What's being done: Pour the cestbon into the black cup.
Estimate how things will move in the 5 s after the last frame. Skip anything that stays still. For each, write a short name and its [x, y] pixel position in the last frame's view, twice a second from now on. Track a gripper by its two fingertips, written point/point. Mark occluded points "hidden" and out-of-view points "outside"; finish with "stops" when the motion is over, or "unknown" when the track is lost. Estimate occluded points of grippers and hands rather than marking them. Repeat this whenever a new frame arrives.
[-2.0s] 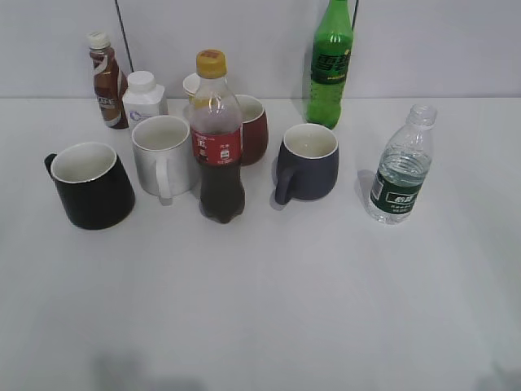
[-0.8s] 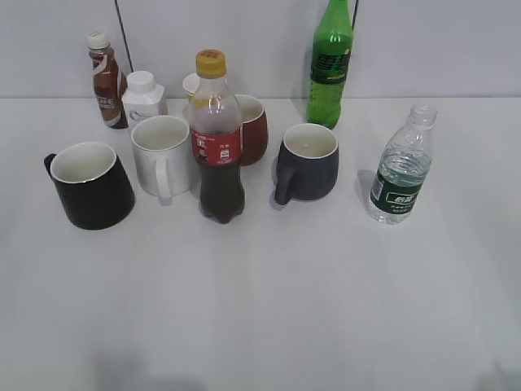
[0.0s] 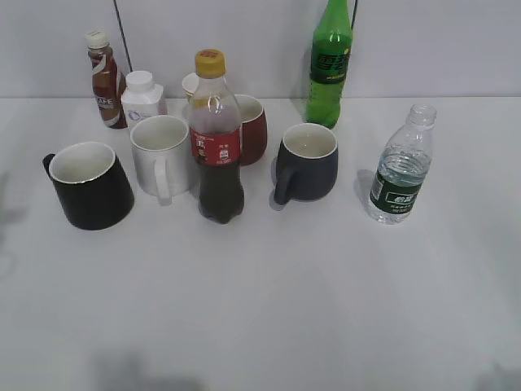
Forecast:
black mug: [91, 185] [91, 185] [91, 185] [97, 184] [106, 186] [108, 185] [83, 187] [63, 172] [88, 173] [109, 179] [133, 200]
clear Cestbon water bottle: [402, 168] [402, 168] [402, 168] [402, 168] [402, 168] [402, 168] [402, 168] [402, 168] [404, 167] [404, 169] [381, 169]
robot's left gripper: outside outside [22, 159]/[43, 169] [47, 163]/[68, 175] [72, 153]/[90, 165] [96, 156]/[99, 158] [45, 160]/[49, 161] [13, 150]/[17, 151] [56, 139]/[60, 140] [70, 155]/[74, 156] [69, 164]/[73, 165]
robot's right gripper: outside outside outside outside outside outside outside [467, 146]/[513, 138] [400, 213]/[444, 206] [380, 180]/[418, 174] [373, 179]/[405, 166]

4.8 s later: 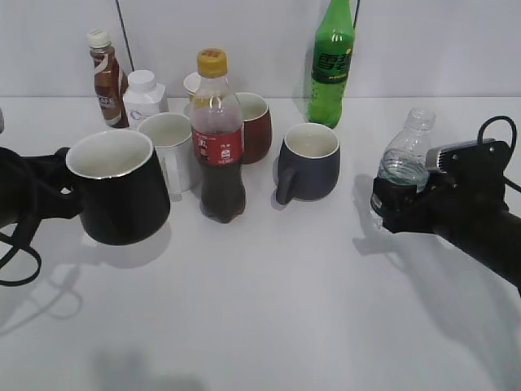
black mug: [118, 187] [156, 219] [191, 238] [214, 240] [221, 245] [216, 240] [165, 200] [114, 160] [54, 149] [50, 166] [72, 186]
clear Cestbon water bottle: [402, 173] [350, 163] [310, 149] [295, 134] [295, 122] [304, 108] [357, 101] [411, 94] [427, 106] [415, 133] [401, 157]
robot's left gripper: [69, 162]/[73, 163] [108, 185]/[112, 187] [147, 196]/[151, 198] [171, 200]/[175, 202] [185, 202]/[189, 204] [185, 202]/[189, 204] [181, 200]/[185, 202] [87, 141]/[92, 142] outside [20, 177]/[24, 177] [24, 177]/[28, 177]
robot's right gripper: [380, 185]/[413, 177] [337, 180]/[368, 152] [300, 167]/[320, 126] [301, 159]/[309, 114] [304, 139]/[305, 94] [305, 117]/[305, 71] [288, 151]/[300, 105] [359, 116]/[397, 94] [410, 119]/[449, 108] [391, 148]/[427, 140] [378, 170]/[411, 163]

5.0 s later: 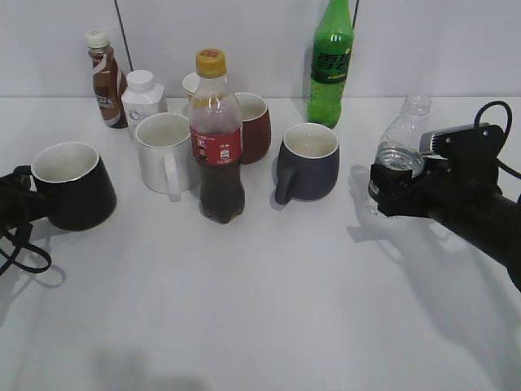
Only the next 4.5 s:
robot's left gripper: [24, 177]/[29, 177] [21, 178]/[35, 178] [15, 201]/[34, 201] [0, 210]/[20, 210] outside outside outside stops
robot's right gripper: [378, 171]/[411, 164] [377, 179]/[409, 172] [374, 180]/[410, 172] [375, 165]/[415, 154] [411, 66]/[461, 54] outside outside stops

